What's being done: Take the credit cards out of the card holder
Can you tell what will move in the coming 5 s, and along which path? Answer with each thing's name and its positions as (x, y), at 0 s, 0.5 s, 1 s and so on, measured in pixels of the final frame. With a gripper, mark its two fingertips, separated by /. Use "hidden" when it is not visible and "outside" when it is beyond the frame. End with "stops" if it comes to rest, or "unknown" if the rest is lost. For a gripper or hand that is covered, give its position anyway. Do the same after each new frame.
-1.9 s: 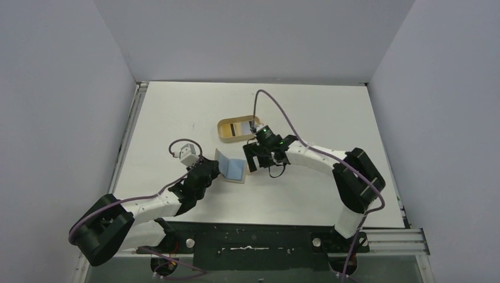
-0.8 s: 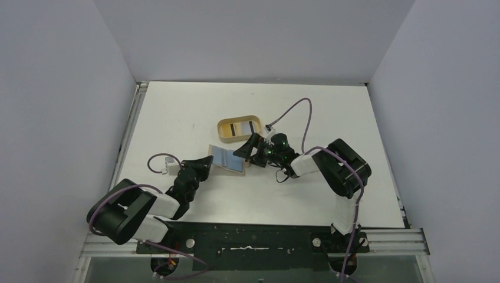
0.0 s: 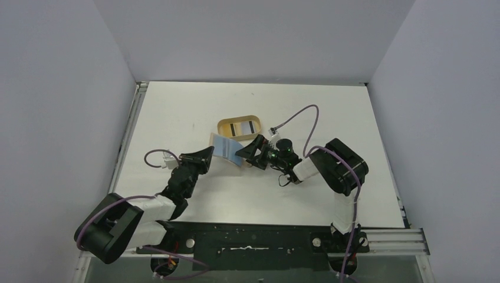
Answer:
robot's right gripper: (236, 153)/(245, 160) (234, 151)/(239, 158) (234, 150)/(234, 150) (234, 150)/(234, 150) (234, 151)/(234, 152) (234, 151)/(234, 151) (233, 152)/(234, 152) (233, 151)/(233, 152) (234, 152)/(234, 152) (234, 152)/(234, 152) (236, 151)/(239, 158)

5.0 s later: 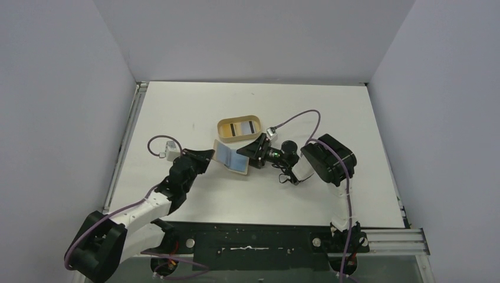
beige card holder with blue sleeves: (231, 158) (234, 164) (236, 165) (235, 165) (235, 166) (235, 168) (234, 168) stops
robot's left gripper: (213, 150)/(213, 150) (215, 165)/(215, 165) (218, 158)/(218, 158) (218, 158)/(218, 158) (218, 160)/(218, 160) (217, 161)/(217, 161) (216, 161)/(216, 161) (215, 162)/(215, 162) (212, 170)/(212, 170) stops
robot's right gripper: (237, 151)/(240, 158) (239, 149)/(253, 152) (233, 155)/(252, 152) (223, 156)/(241, 151) (219, 159)/(238, 153) (221, 164)/(240, 157) (231, 171)/(249, 163) (246, 164)/(265, 157) (223, 154)/(238, 155) (220, 168)/(236, 169) (218, 168)/(234, 169)

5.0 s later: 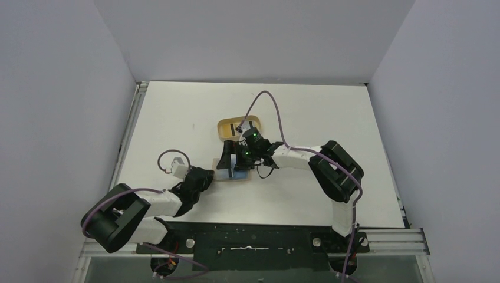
grey card with black stripe: (225, 170) (222, 169) (220, 169) (218, 168) (215, 167) (218, 168) (223, 168) (223, 167) (224, 167) (232, 166) (260, 150)
robot's right gripper: (217, 168)/(233, 169) (213, 164)/(226, 169) (209, 164)/(221, 170) (207, 166)/(219, 172) (202, 163)/(212, 170) (204, 164)/(214, 171) (215, 165)/(226, 171) (224, 171)/(228, 172) (229, 173)/(229, 174) (237, 173)/(237, 173) (264, 155)/(264, 155)

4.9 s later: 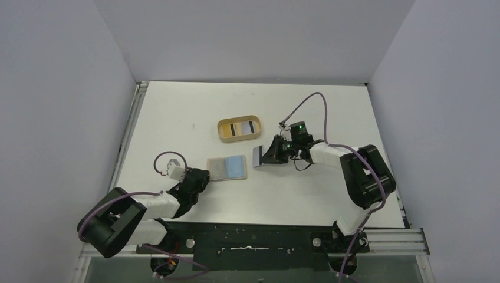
beige card holder with blue sleeves: (227, 168) (227, 168) (227, 168) (227, 168) (227, 168) (225, 171) (225, 172) (217, 174) (207, 175) (199, 177) (200, 177)
grey card with black stripe: (258, 156) (262, 125) (250, 122) (248, 125) (245, 129) (243, 130) hidden hidden hidden (243, 130) (243, 130)
robot's left gripper: (207, 172)/(207, 172) (207, 173)/(207, 173) (206, 172)/(206, 172) (207, 172)/(207, 172) (206, 172)/(206, 172) (205, 174)/(205, 174) (208, 166)/(208, 166) (201, 167)/(201, 167) (181, 172)/(181, 172) (180, 175)/(180, 175) (181, 176)/(181, 176)
robot's right gripper: (261, 161)/(261, 161) (265, 124)/(265, 124) (254, 126)/(254, 126) (251, 130)/(251, 130) (250, 133)/(252, 133) (252, 118)/(259, 119) (228, 146)/(240, 143) (207, 166)/(220, 162) (205, 166)/(218, 162) (222, 181)/(236, 177) (207, 183)/(219, 183)

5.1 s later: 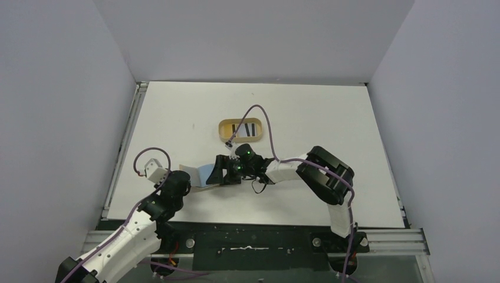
beige card holder with blue sleeves: (200, 177) (208, 177) (213, 176) (215, 175) (215, 176) (216, 178) (216, 178) (216, 177) (215, 177) (214, 177) (211, 175)
gold credit card: hidden hidden hidden hidden hidden (212, 180) (212, 178) (210, 176) (208, 177) (205, 177) (200, 175)
robot's left gripper: (181, 176)/(181, 176) (188, 178)/(188, 178) (194, 179)/(194, 179) stops
robot's right gripper: (207, 183)/(218, 183) (201, 164)/(216, 160) (200, 171)/(215, 165) (196, 172)/(211, 163) (198, 178)/(213, 167) (206, 179)/(220, 167) (222, 179)/(237, 167) (216, 168)/(232, 162) (202, 175)/(215, 173) (197, 175)/(211, 175) (191, 167)/(201, 172)

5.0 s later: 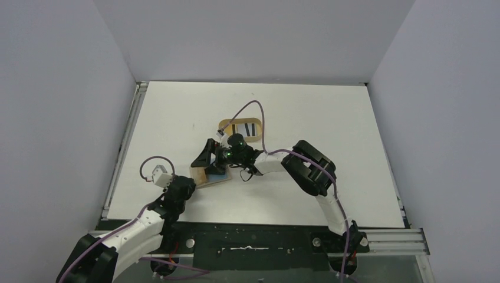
gold credit card: (200, 175) (201, 177) (202, 177) (204, 177) (207, 176) (216, 167) (236, 141) (237, 122) (234, 129) (231, 133) (231, 134)
robot's right gripper: (190, 166)/(201, 172) (188, 173)/(201, 177) (188, 174)/(200, 179) (195, 174)/(205, 179) (201, 175)/(208, 178) (210, 173)/(210, 173) (240, 139)/(240, 139) (238, 129)/(238, 129) (231, 133)/(231, 133) (224, 133)/(230, 135) (233, 121)/(245, 122)

